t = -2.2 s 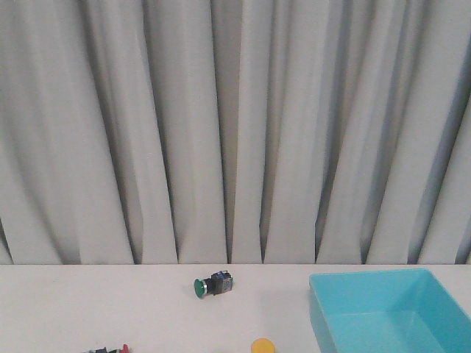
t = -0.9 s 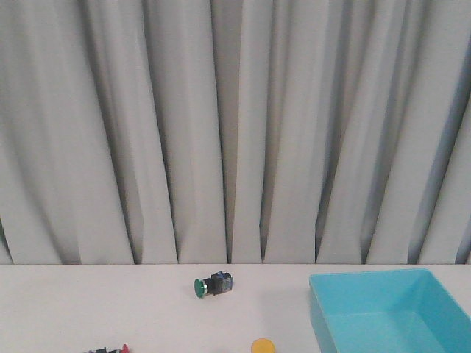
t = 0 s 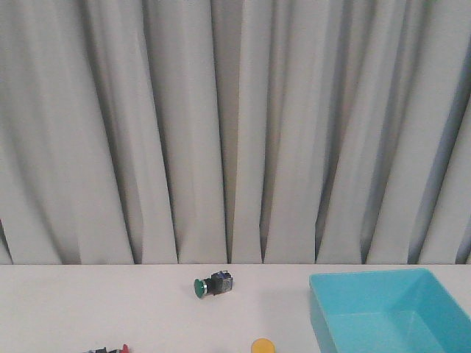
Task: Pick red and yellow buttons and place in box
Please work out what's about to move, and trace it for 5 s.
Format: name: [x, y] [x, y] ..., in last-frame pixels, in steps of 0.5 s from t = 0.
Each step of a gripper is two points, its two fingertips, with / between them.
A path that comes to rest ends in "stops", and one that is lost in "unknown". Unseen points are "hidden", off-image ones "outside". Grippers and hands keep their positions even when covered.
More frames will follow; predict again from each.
red push button: hidden hidden hidden hidden hidden hidden hidden hidden hidden [137, 337] [123, 340]
robot's left gripper: outside outside outside outside outside outside outside outside [195, 326]/[209, 348] [128, 331]/outside [121, 330]/outside

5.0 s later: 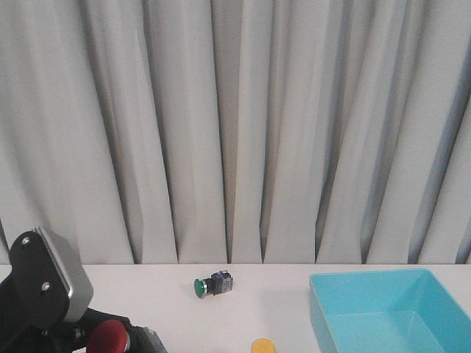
red push button: [123, 340] [123, 341] [123, 341] [123, 341] [123, 341] [123, 341] [123, 341] [123, 341] [122, 342] [215, 315] [331, 281]
robot's left gripper: [121, 330]/outside [121, 331]/outside [121, 332]/outside [121, 331]/outside [121, 331]/outside [121, 329]/outside [121, 329]/outside [121, 329]/outside [118, 322]/outside [111, 314]/outside [112, 313]/outside
robot's right gripper: outside outside [316, 347]/[330, 296] [241, 348]/[240, 290] outside/[155, 313] outside/[133, 329] outside/[130, 335] outside/[130, 335] outside/[130, 335] outside/[157, 320] [303, 315]/[313, 293]

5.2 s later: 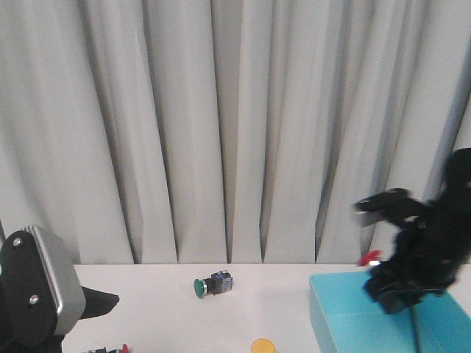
robot's left gripper: [112, 312]/outside [112, 312]/outside [112, 312]/outside [112, 312]/outside [112, 312]/outside [112, 312]/outside [112, 312]/outside [112, 312]/outside [112, 312]/outside [169, 291]/[197, 331] [225, 305]/[249, 335]
robot's right gripper: [375, 306]/[393, 296] [438, 324]/[460, 322] outside outside outside [417, 332]/[445, 331] outside outside outside outside outside

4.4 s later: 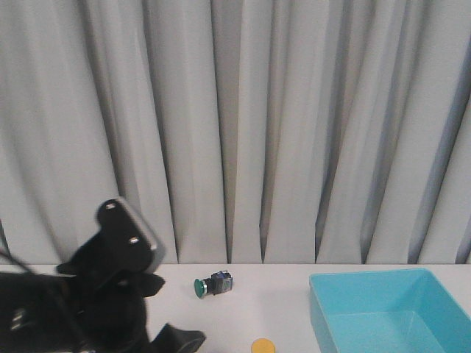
yellow push button: [263, 348] [263, 348] hidden [263, 348] [263, 348] [263, 349] [257, 334] [247, 308] [218, 310] hidden hidden
robot's left gripper: [156, 293]/[185, 335] [220, 303]/[244, 335] [244, 320]/[266, 348] [254, 346]/outside outside outside outside [256, 310]/[269, 325] [219, 309]/[234, 328] outside outside

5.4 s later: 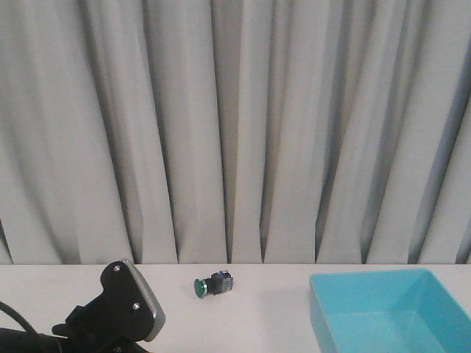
robot's left gripper: outside outside outside outside outside outside outside outside outside outside [206, 347]/outside
robot's right gripper: outside outside outside outside/[318, 335] outside outside outside outside outside outside outside

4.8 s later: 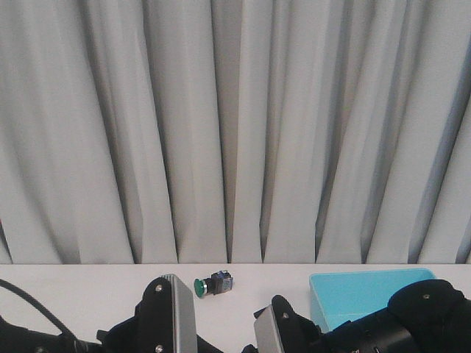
yellow push button: hidden [246, 325] [353, 300] [389, 329] [384, 348] hidden hidden hidden hidden hidden hidden
robot's left gripper: outside [187, 327]/outside [177, 320]/outside [177, 320]/outside [177, 322]/outside [177, 323]/outside [177, 324]/outside [177, 324]/outside [174, 326]/outside [183, 343]/outside [186, 350]/[186, 350]
robot's right gripper: outside outside/[260, 329] [337, 330]/[353, 318] outside outside outside outside outside outside outside outside

